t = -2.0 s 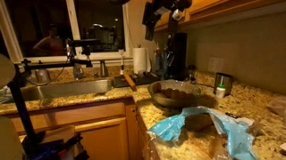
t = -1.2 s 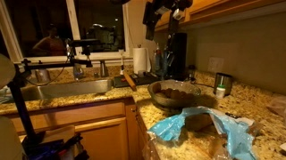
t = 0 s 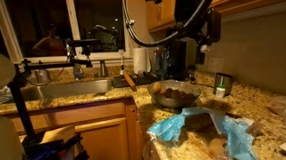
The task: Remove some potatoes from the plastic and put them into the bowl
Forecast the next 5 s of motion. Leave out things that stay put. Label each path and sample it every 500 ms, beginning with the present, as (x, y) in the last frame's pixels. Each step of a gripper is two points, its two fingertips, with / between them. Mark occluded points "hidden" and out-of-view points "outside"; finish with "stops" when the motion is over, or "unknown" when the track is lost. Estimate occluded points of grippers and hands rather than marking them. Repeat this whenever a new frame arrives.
gripper: (200, 64)/(173, 64) (205, 76)/(177, 73) (204, 81)/(177, 77) (211, 104)/(183, 95) (220, 127)/(191, 114) (220, 128)/(191, 115) (213, 135)/(186, 121) (220, 135)/(192, 123) (212, 138)/(188, 127) (206, 129)/(184, 120) (210, 128)/(188, 120)

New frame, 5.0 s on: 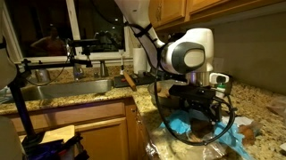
clear and blue plastic bag: (204, 136) (204, 133) (205, 128) (205, 126) (205, 128) (204, 130) (203, 133) (204, 135) stops
gripper: (210, 128)/(188, 120) (215, 128)/(192, 120) (219, 120)/(197, 114) (218, 122)/(197, 115) (213, 123)/(199, 118) (213, 124)/(198, 119) (209, 131)/(193, 124) (209, 134)/(190, 125) (219, 120)/(195, 112) (216, 123)/(192, 114) (212, 127)/(188, 116)

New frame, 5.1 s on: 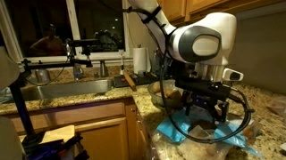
clear and blue plastic bag: (204, 136) (204, 138) (204, 138) (203, 137) (203, 136) (204, 136) (206, 139) (210, 144) (215, 148) (220, 151) (223, 147)
light brown potato: (202, 129) (202, 129) (202, 130) (202, 131) (202, 132) (202, 132) (201, 129) (204, 132) (209, 138) (217, 141) (222, 132)
tan potato: (214, 147) (213, 147) (213, 147) (214, 147) (214, 147) (214, 147) (214, 149) (217, 154) hidden hidden hidden
gripper: (212, 128)/(188, 117) (214, 136)/(190, 123) (214, 133)/(191, 122) (213, 134)/(191, 124) (211, 133)/(195, 126) (208, 134)/(193, 126) (205, 131)/(190, 123) (210, 131)/(192, 123) (218, 153)/(196, 142) outside/(204, 149) (236, 135)/(211, 130)

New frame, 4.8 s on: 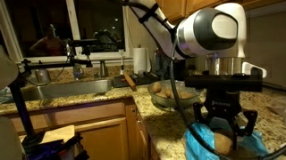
clear and blue plastic bag: (223, 152) (223, 139) (209, 131) (200, 125) (191, 120) (191, 117) (197, 116) stops
light brown potato: (221, 143) (222, 117) (215, 103) (206, 96) (197, 90) (194, 90) (193, 91) stops
tan potato: hidden (232, 154) (217, 146) (208, 137) (201, 130) (199, 128) stops
reddish brown potato: hidden hidden (239, 138) (233, 135) (227, 131) (224, 130) stops
gripper: (233, 149)/(208, 140) (234, 119)/(211, 116) (226, 105)/(206, 105) (214, 93)/(197, 94) (205, 87)/(190, 89) (200, 89)/(187, 91) (197, 90)/(186, 93) (197, 89)/(186, 93) (197, 86)/(184, 91) (199, 88)/(185, 92) (201, 76)/(184, 78)

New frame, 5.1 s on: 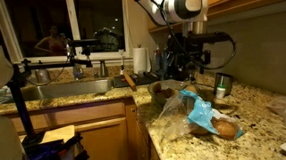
light brown potato: (191, 92) (191, 92) (191, 92) (191, 92) (191, 91) (186, 90) (181, 89) stops
gripper: (201, 74)/(183, 76) (202, 72)/(181, 72) (205, 76)/(184, 76) (209, 85)/(190, 84) (204, 94)/(196, 93) (196, 96)/(195, 96) (186, 92)/(186, 92) (186, 91)/(181, 91) (193, 85)/(180, 85) (194, 81)/(176, 81) (194, 91)/(176, 89)

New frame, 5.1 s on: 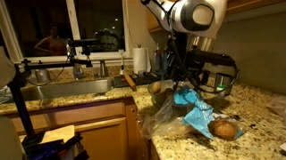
clear and blue plastic bag: (191, 116) (191, 116) (191, 117) (193, 118) (197, 121) (199, 126) (196, 123) (192, 119) stops
gripper: (194, 93)/(176, 90) (191, 94)/(179, 94) (188, 96)/(185, 96) (192, 100)/(192, 100) (215, 109)/(214, 109) (228, 112)/(227, 112) (232, 111)/(225, 111) (232, 103)/(212, 103) (227, 100)/(203, 99) (212, 102)/(191, 100) (205, 103)/(187, 102)

